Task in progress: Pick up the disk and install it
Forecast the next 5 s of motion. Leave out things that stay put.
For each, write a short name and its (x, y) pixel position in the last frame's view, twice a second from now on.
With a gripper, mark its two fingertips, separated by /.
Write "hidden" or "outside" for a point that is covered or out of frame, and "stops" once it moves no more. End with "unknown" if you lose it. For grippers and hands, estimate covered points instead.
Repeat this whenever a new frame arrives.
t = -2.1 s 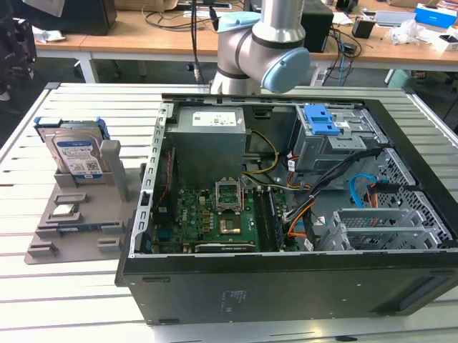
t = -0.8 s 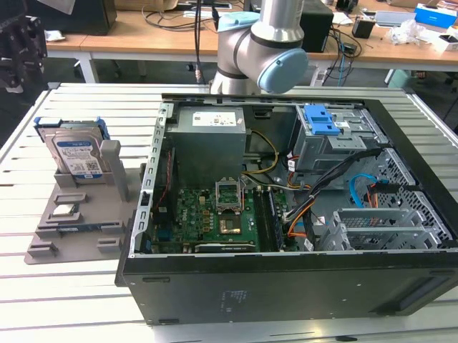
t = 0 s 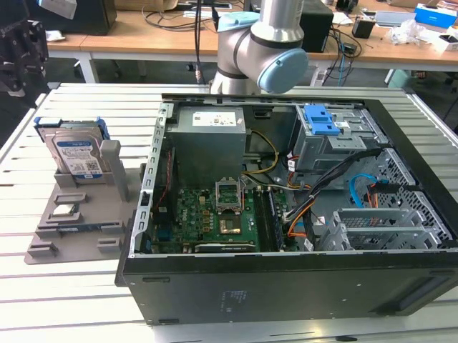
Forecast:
black robot gripper: (27, 108)/(43, 91) (28, 110)/(44, 93) (30, 113)/(45, 96) (31, 115)/(46, 99) (32, 118)/(47, 101) (36, 122)/(50, 106) (41, 126)/(54, 111) (45, 130)/(58, 115) (49, 134)/(61, 120) (52, 137)/(64, 123) (55, 140)/(65, 127)

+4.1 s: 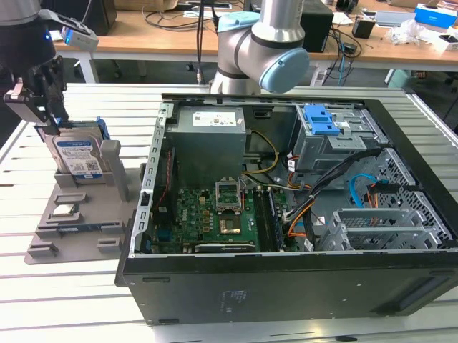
hard disk in blue caddy: (77, 151) (77, 151) (77, 151) (77, 151) (77, 151) (77, 151) (77, 151) (76, 150) (76, 147) (75, 144) (74, 141)
black robot gripper: (50, 134)/(62, 121) (53, 137)/(64, 124) (56, 140)/(66, 127) (58, 143)/(68, 130) (61, 146)/(69, 134) (62, 147)/(70, 136) (63, 147)/(69, 137) (63, 147)/(68, 138) (62, 144)/(67, 135) (60, 140)/(65, 132) (59, 137)/(64, 129)

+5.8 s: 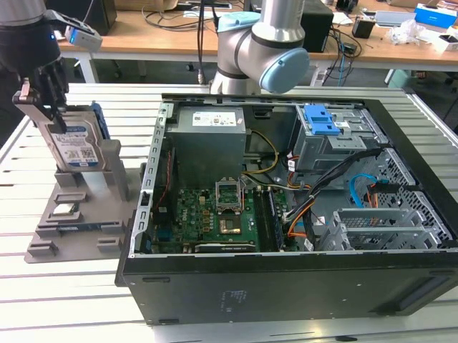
hard disk in blue caddy: (72, 137) (71, 135) (70, 132) (69, 129) (67, 125) (65, 120) (63, 115) (62, 111) (60, 107) (59, 103) (58, 99)
black robot gripper: (57, 133)/(62, 124) (56, 130)/(61, 121) (54, 127)/(60, 119) (53, 124)/(59, 116) (51, 120)/(56, 111) (48, 113)/(54, 104) (46, 107)/(51, 98) (44, 101)/(50, 93) (42, 97)/(48, 88) (41, 92)/(47, 84) (39, 88)/(45, 80)

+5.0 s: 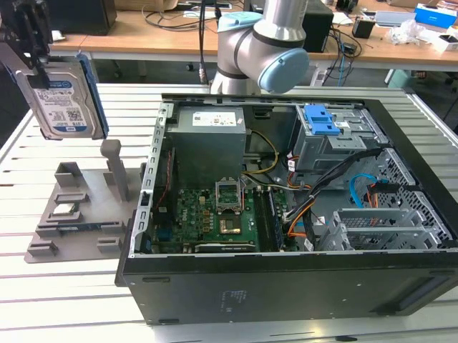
hard disk in blue caddy: (58, 99) (55, 90) (53, 82) (51, 76) (49, 70) (47, 63) (45, 59) (43, 52) (41, 44) (39, 36) (36, 28)
black robot gripper: (39, 88)/(45, 80) (36, 79)/(42, 71) (33, 70)/(39, 62) (30, 64)/(36, 56) (27, 57)/(34, 49) (23, 49)/(30, 42) (21, 44)/(28, 36) (17, 36)/(24, 29) (14, 27)/(21, 20) (10, 17)/(18, 11) (8, 11)/(16, 5)

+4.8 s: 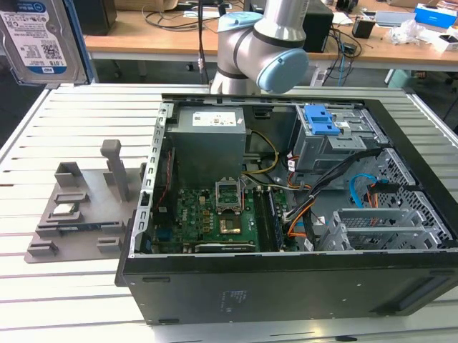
hard disk in blue caddy: (37, 31) (35, 25) (37, 23) (44, 23) (62, 23) (91, 24) (122, 24) (147, 25) (172, 25) (198, 26) (220, 26)
black robot gripper: (8, 11)/(16, 5) outside outside outside (39, 3)/(46, 0) (69, 4)/(74, 0) (104, 5)/(108, 0) (131, 6)/(134, 1) (158, 7)/(160, 1) (185, 8)/(186, 1) (209, 9)/(210, 2)

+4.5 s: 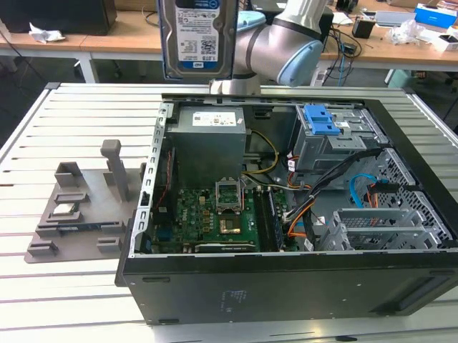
hard disk in blue caddy: (198, 26) (220, 26) (243, 27) (266, 27) (282, 27) (293, 28) (305, 28) (309, 28) (310, 30) (312, 33) (312, 34)
black robot gripper: (185, 8)/(186, 1) (209, 9)/(210, 2) (234, 10)/(234, 3) (258, 10)/(257, 4) (276, 11)/(274, 5) (288, 11)/(286, 5) (301, 12)/(298, 6) (306, 12)/(303, 6) (307, 14)/(304, 7) (308, 17)/(306, 10) (309, 18)/(307, 11)

